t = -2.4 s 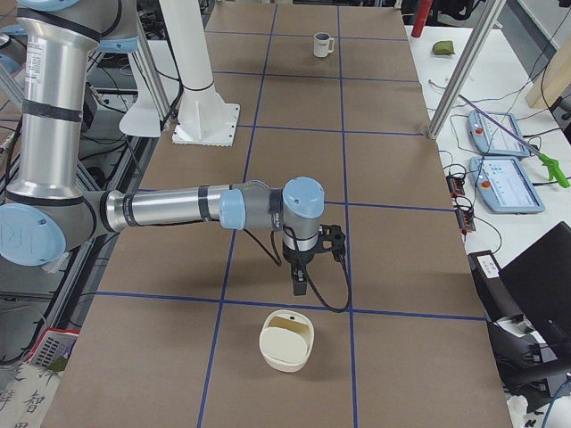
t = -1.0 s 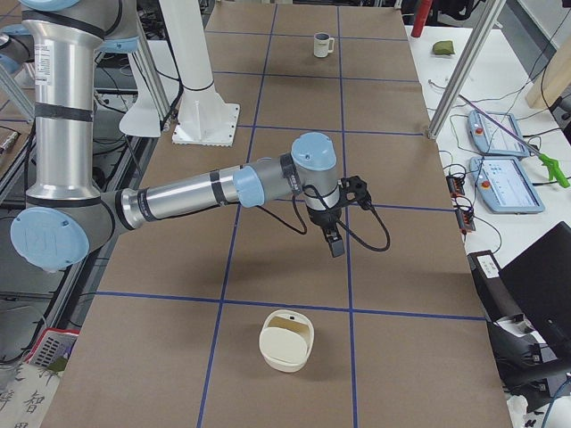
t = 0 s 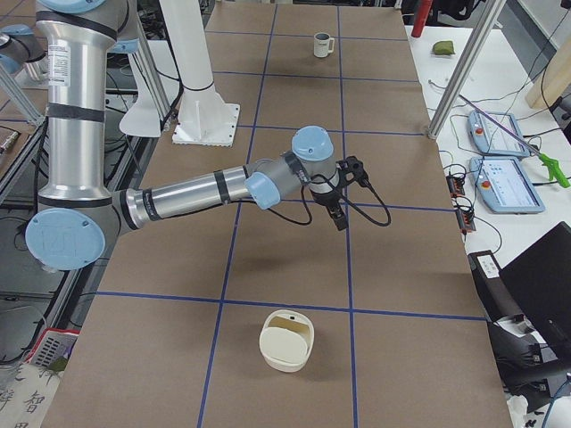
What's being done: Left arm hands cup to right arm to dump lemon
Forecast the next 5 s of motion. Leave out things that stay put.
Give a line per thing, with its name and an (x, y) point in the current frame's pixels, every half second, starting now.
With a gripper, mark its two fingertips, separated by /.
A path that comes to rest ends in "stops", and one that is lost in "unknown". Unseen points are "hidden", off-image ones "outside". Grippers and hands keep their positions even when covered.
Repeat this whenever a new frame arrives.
white mug: (322, 45) (322, 45) (322, 45) (322, 45) (321, 46) (323, 45) (336, 42) (350, 40) (356, 47) (358, 59) (356, 68)
robot's left gripper: outside/(328, 4) (327, 16)/(325, 24) (322, 26)/(320, 34) (320, 32)/(319, 40) (320, 39)/(319, 40) (321, 38)/(321, 39) (338, 31)/(338, 31) (349, 30)/(349, 30) (351, 39)/(351, 39) (354, 52)/(355, 52) (351, 61)/(351, 61)
robot's right gripper: (328, 203)/(341, 226) (329, 181)/(339, 204) (333, 172)/(342, 194) (333, 171)/(342, 193) (333, 171)/(342, 193) (338, 160)/(350, 181) (346, 143)/(361, 162) (365, 120)/(382, 135) (350, 106)/(367, 113) (335, 85)/(350, 89) (331, 79)/(344, 81)

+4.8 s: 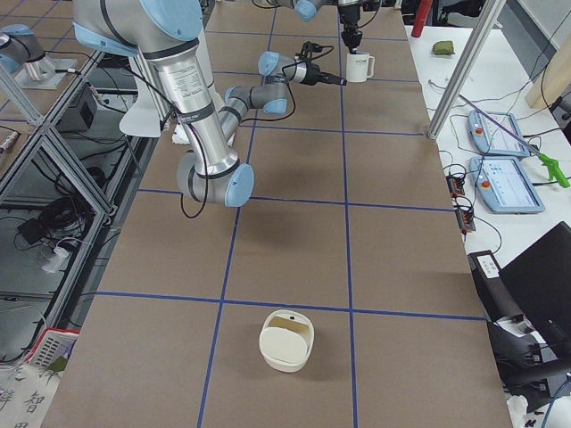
white mug: (358, 67) (355, 69) (352, 72) (349, 72) (346, 73) (342, 73) (341, 73) (340, 73) (339, 72) (339, 76) (339, 82)
robot's left gripper: (353, 59)/(353, 59) (349, 63)/(350, 63) (347, 64)/(347, 64) (343, 66)/(343, 66) (336, 66)/(337, 66) (334, 66)/(335, 66) (334, 66)/(335, 66) (334, 66)/(334, 66) (332, 65)/(333, 66) (332, 65)/(332, 65) (331, 60)/(335, 61)
robot's right gripper: (332, 81)/(346, 83) (331, 78)/(344, 80) (332, 78)/(345, 81) (332, 79)/(345, 82) (332, 79)/(345, 82) (332, 79)/(345, 81) (333, 78)/(346, 81) (333, 78)/(346, 81) (333, 79)/(346, 82) (334, 81)/(346, 83) (333, 89)/(343, 95)

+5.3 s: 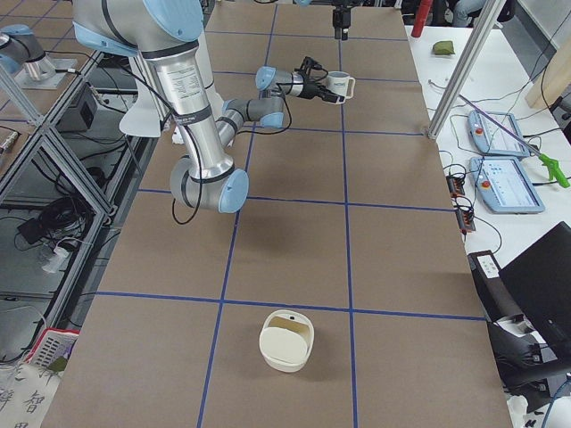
white mug: (339, 86) (350, 95) (360, 105) (358, 128) (337, 170) (316, 211) (298, 239) (281, 268) (280, 276) (284, 278) (288, 281)
robot's left gripper: (337, 42)/(343, 43) (342, 25)/(343, 29) (342, 11)/(337, 17) outside/(333, 2) outside stops
robot's right gripper: (333, 92)/(343, 99) (340, 100)/(349, 109) (353, 105)/(363, 115) (352, 120)/(357, 135) (332, 153)/(337, 172) (310, 207)/(313, 232) (287, 246)/(286, 275) (279, 253)/(276, 280) (288, 246)/(282, 267) (293, 252)/(286, 267) (296, 265)/(288, 272)

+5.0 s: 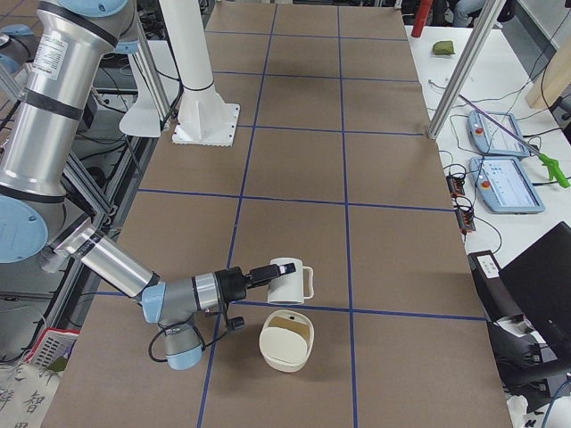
white mug: (288, 281) (289, 281) (289, 280) (290, 279) (289, 275) (287, 270) (289, 265) (292, 260) (296, 263) (301, 266) (324, 243)
robot's right gripper: (296, 266)/(289, 272) (300, 273)/(294, 270) (300, 277)/(294, 266) (298, 274)/(293, 259) (297, 274)/(293, 258) (295, 261)/(290, 253) (291, 239)/(288, 247) (292, 235)/(292, 257) (295, 247)/(299, 277) (297, 262)/(307, 288) (308, 254)/(322, 273)

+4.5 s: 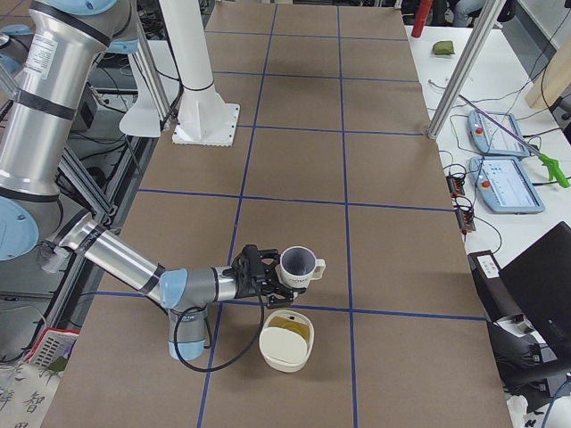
white mug: (299, 267) (322, 245) (345, 222) (366, 199) (371, 169) (376, 140) (372, 123) (366, 109) (360, 95) stops
robot's left gripper: outside outside outside (351, 7)/(348, 12) (354, 22)/(353, 26) (351, 35)/(354, 38) (355, 49)/(359, 51) (359, 62)/(365, 65) (361, 70)/(368, 72) (359, 75)/(366, 77) (358, 76)/(364, 77)
robot's right gripper: (297, 261)/(306, 288) (307, 255)/(320, 275) (337, 228)/(353, 244) (360, 205)/(378, 218) (374, 181)/(392, 192) (369, 148)/(384, 156) (367, 123)/(380, 129) (361, 110)/(372, 115) (356, 102)/(366, 106) (356, 97)/(365, 100) (356, 97)/(365, 100)

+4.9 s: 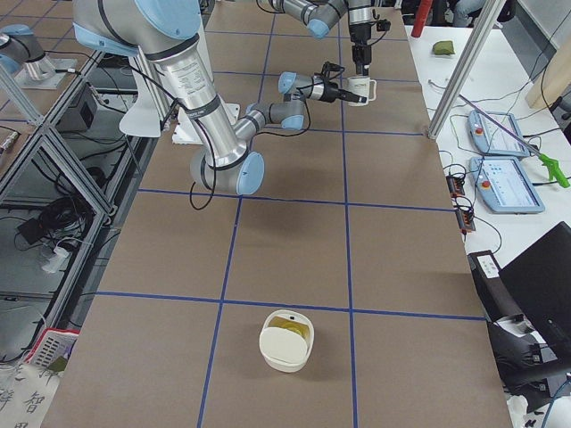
white mug: (360, 91) (360, 91) (361, 90) (361, 90) (362, 90) (362, 90) (362, 90) (363, 89) (368, 84) (367, 77) (357, 66)
robot's left gripper: (359, 75)/(365, 77) (357, 78)/(362, 80) (356, 82)/(358, 83) (355, 84)/(357, 85) (355, 85)/(355, 85) (356, 85)/(356, 85) (356, 85)/(356, 85) (358, 83)/(358, 83) (363, 79)/(363, 79) (367, 72)/(367, 72) (359, 63)/(360, 63)
robot's right gripper: (356, 97)/(365, 100) (357, 96)/(366, 100) (357, 96)/(366, 100) (357, 96)/(367, 100) (357, 96)/(366, 100) (355, 96)/(365, 101) (348, 96)/(358, 101) (336, 93)/(347, 98) (335, 88)/(345, 95) (359, 92)/(368, 100) (377, 110)/(387, 124)

